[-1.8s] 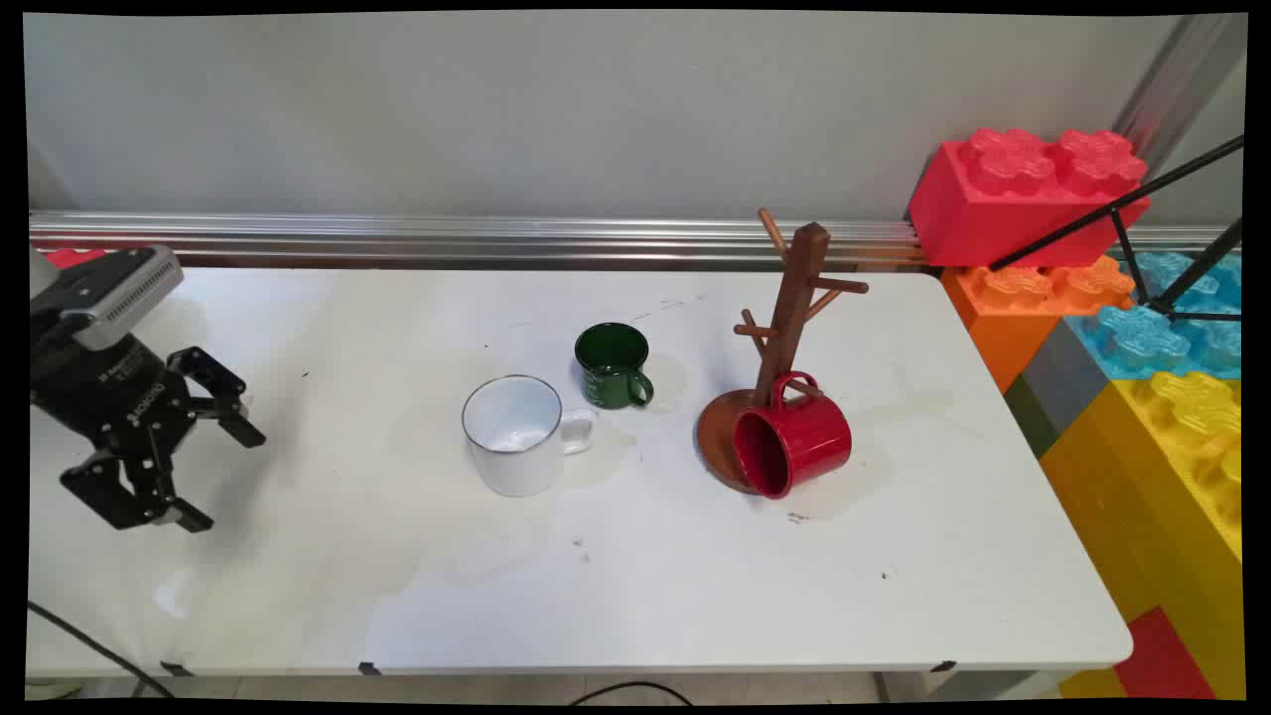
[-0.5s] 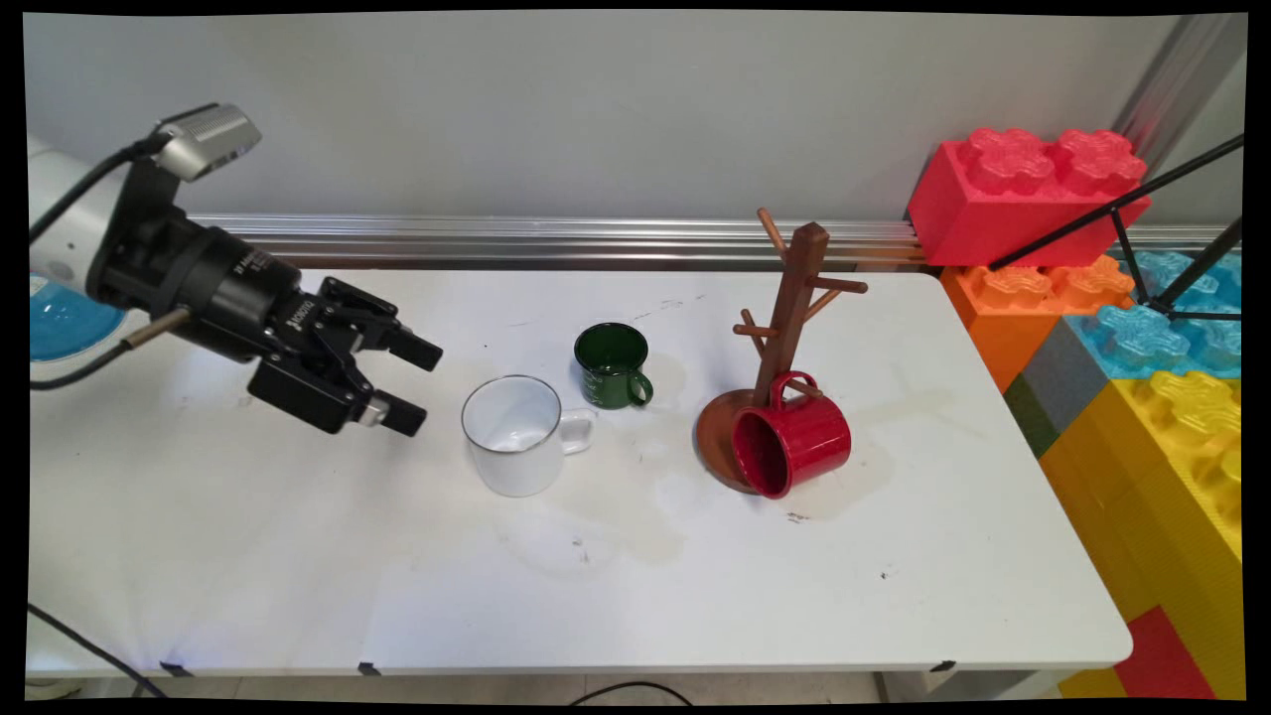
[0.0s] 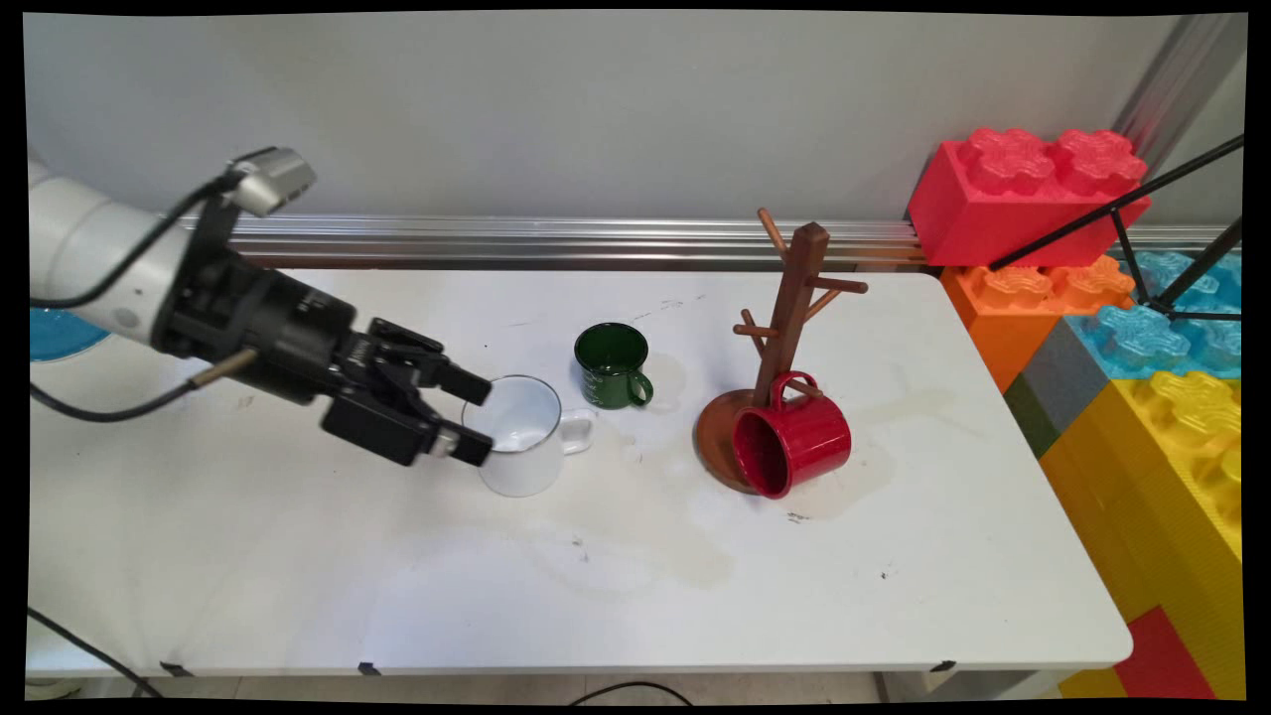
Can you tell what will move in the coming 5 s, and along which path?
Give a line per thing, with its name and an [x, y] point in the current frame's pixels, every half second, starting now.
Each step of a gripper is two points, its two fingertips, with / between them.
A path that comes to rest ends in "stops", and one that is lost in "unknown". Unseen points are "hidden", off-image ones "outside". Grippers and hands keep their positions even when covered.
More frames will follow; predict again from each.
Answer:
black robot gripper: [485, 453]/[485, 395] [578, 470]/[552, 418] [657, 491]/[614, 441] [709, 494]/[658, 448] [734, 497]/[681, 452] [757, 499]/[701, 454] [780, 500]/[722, 457] [805, 499]/[746, 455] [829, 491]/[768, 448] [851, 482]/[787, 440] [864, 478]/[799, 436]

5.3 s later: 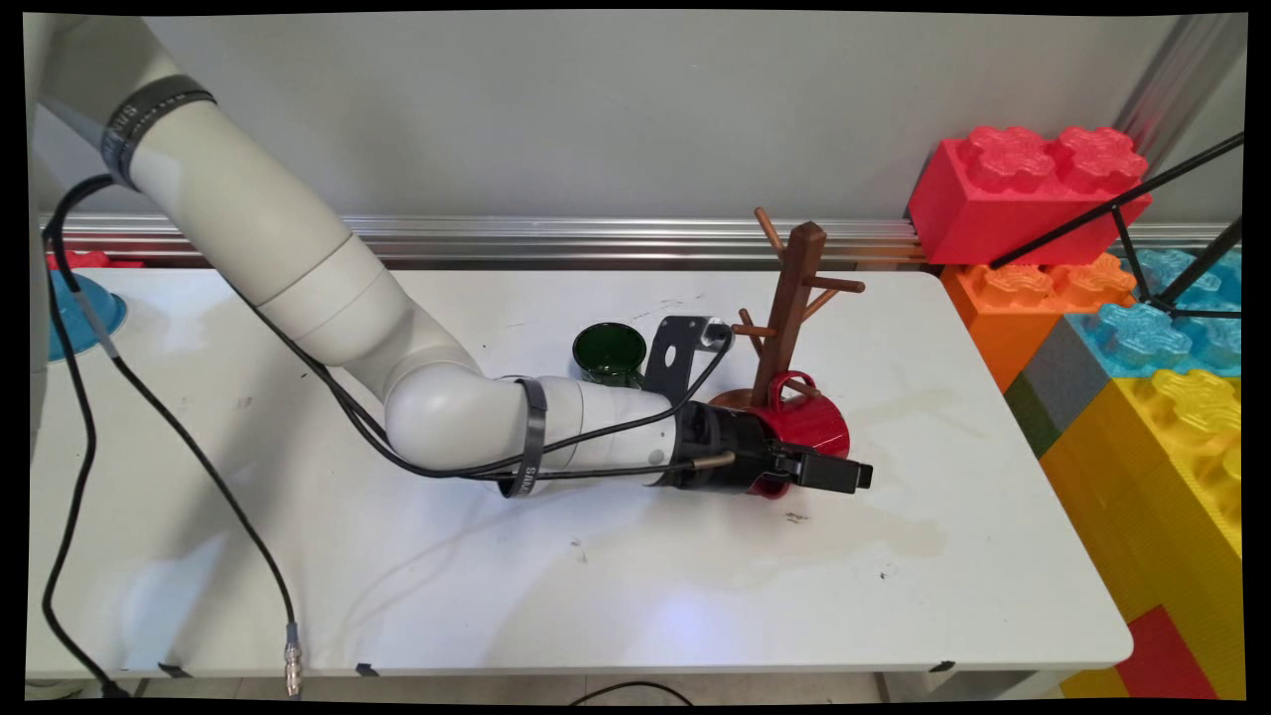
red mug: [790, 441] [790, 441] [793, 442] [797, 443] [807, 442] [829, 450] [857, 465] [867, 485] [845, 477] [820, 466] [789, 453]
black robot gripper: [868, 477]/[802, 435] [857, 473]/[806, 441] [839, 471]/[809, 451] [823, 469]/[813, 461] [831, 468]/[821, 460] [855, 476]/[845, 468] [885, 493]/[875, 486] [897, 515]/[887, 507] [870, 512]/[861, 503] [840, 507]/[832, 497] [802, 498]/[796, 488]

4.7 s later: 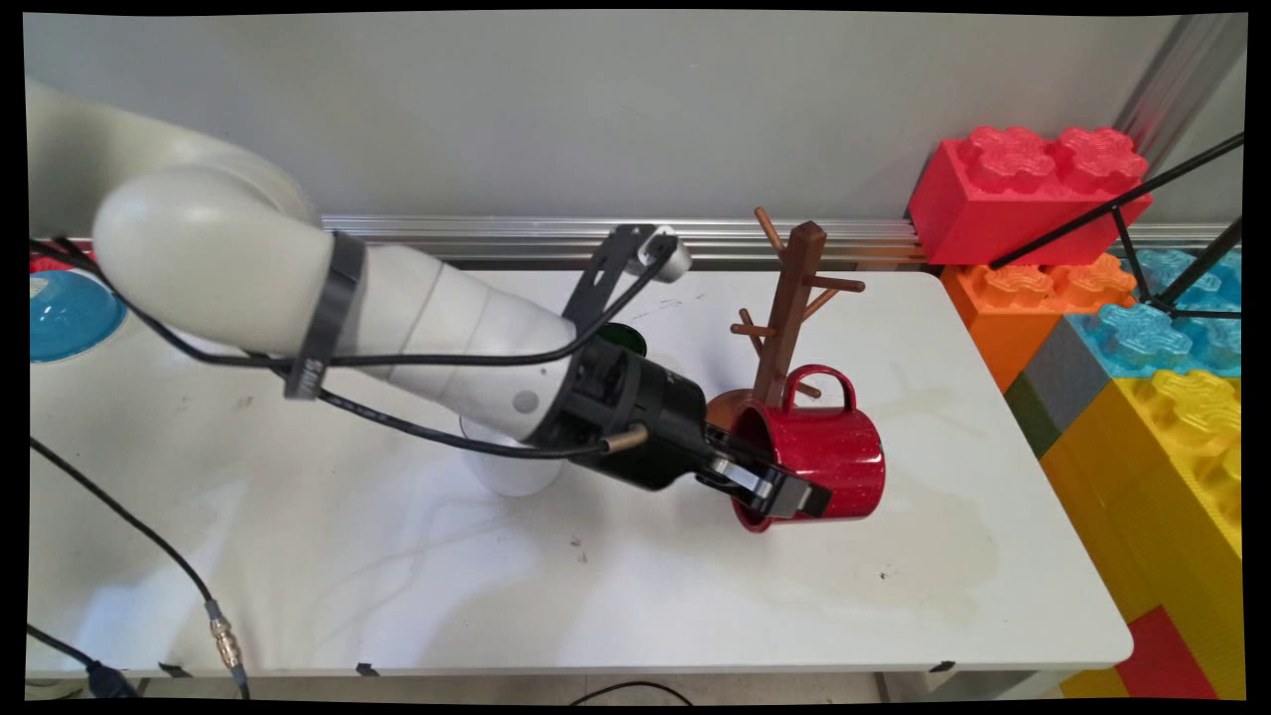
red mug: [808, 461] [771, 447] [735, 432] [698, 423] [665, 435] [638, 452] [624, 479] [611, 492] [600, 498] [590, 505] [588, 513]
black robot gripper: [826, 505]/[818, 495] [781, 492]/[776, 482] [737, 480]/[733, 470] [694, 473]/[692, 463] [661, 485]/[659, 474] [638, 501]/[636, 489] [634, 527]/[633, 515] [627, 539]/[626, 527] [619, 545]/[617, 533] [612, 550]/[610, 538] [610, 559]/[607, 547]

